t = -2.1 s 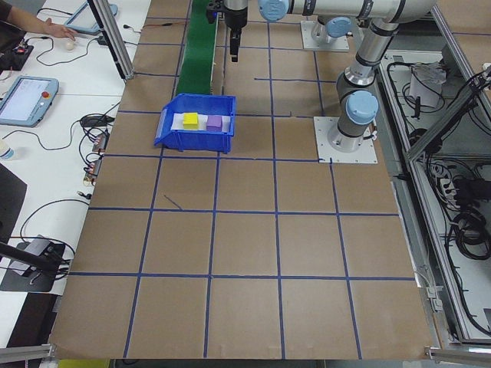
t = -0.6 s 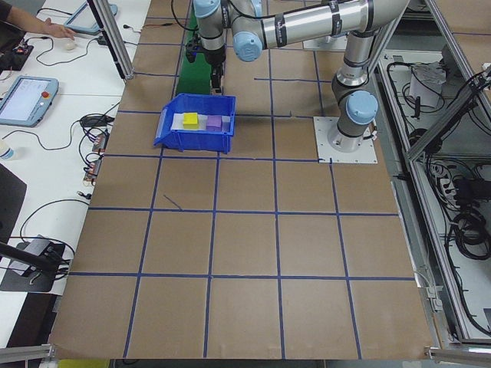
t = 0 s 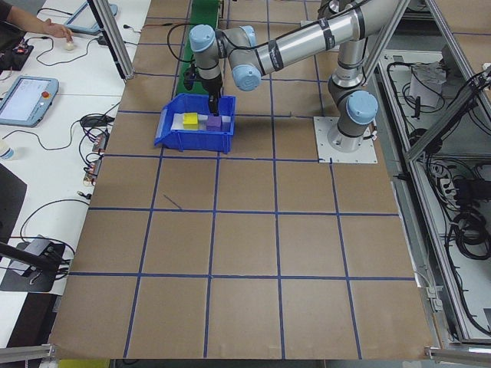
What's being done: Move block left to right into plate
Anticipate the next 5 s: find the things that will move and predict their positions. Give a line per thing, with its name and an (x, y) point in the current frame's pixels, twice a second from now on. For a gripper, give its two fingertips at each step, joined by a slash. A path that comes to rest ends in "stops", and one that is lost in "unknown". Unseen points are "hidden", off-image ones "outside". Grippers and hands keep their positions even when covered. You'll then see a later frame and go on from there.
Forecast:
purple block: (214, 123) (214, 123) (214, 123) (212, 118) (208, 104) (205, 85) (200, 79) (198, 77) (199, 74) (199, 72) (200, 68)
left gripper: (216, 117)/(214, 110) (214, 122)/(213, 116) (213, 127)/(212, 122) (210, 123)/(210, 119) (207, 108)/(206, 104) (205, 89)/(204, 84) (200, 83)/(200, 78) (197, 82)/(197, 76) (197, 80)/(197, 74) (196, 78)/(196, 71) (192, 88)/(192, 81)

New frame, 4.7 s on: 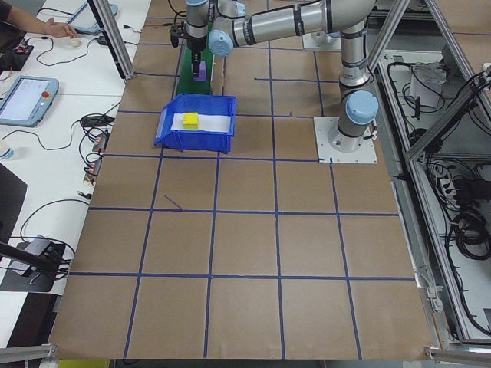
purple block: (199, 71) (200, 66) hidden (200, 55) (201, 52) (201, 48) (202, 44) (202, 41) hidden hidden hidden
yellow block: (190, 121) (190, 121) (190, 121) (190, 121) (190, 121) (192, 112) (194, 96) (196, 81) (197, 78) stops
left gripper: (196, 77)/(196, 71) (190, 95)/(189, 88) (187, 114)/(186, 107) (188, 125)/(187, 118) (188, 129)/(188, 122) (190, 119)/(189, 113) (192, 102)/(192, 97) (194, 85)/(194, 80) (196, 81)/(196, 76) (196, 80)/(196, 74) (198, 76)/(198, 70)

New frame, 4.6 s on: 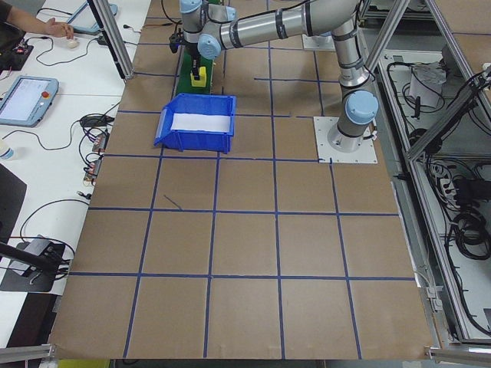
yellow block: (199, 77) (198, 76) (196, 74) (196, 73) (196, 68) (196, 63) (197, 59) (198, 55) (198, 51) (199, 47) (199, 43)
left gripper: (196, 80)/(196, 74) (199, 76)/(199, 70) (201, 72)/(201, 65) (207, 68)/(207, 61) (223, 63)/(223, 56) (239, 58)/(239, 51) (238, 60)/(238, 53) (237, 62)/(237, 55) stops

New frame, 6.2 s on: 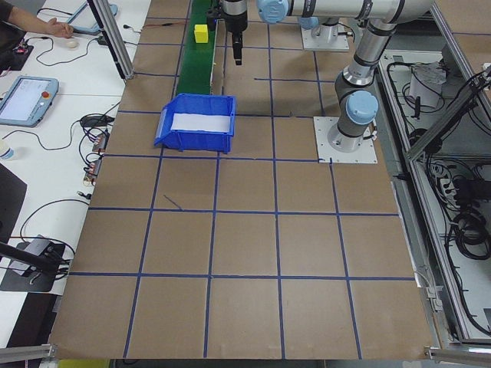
yellow block: (201, 34) (202, 30) (202, 27) (203, 24) hidden hidden hidden hidden hidden hidden hidden

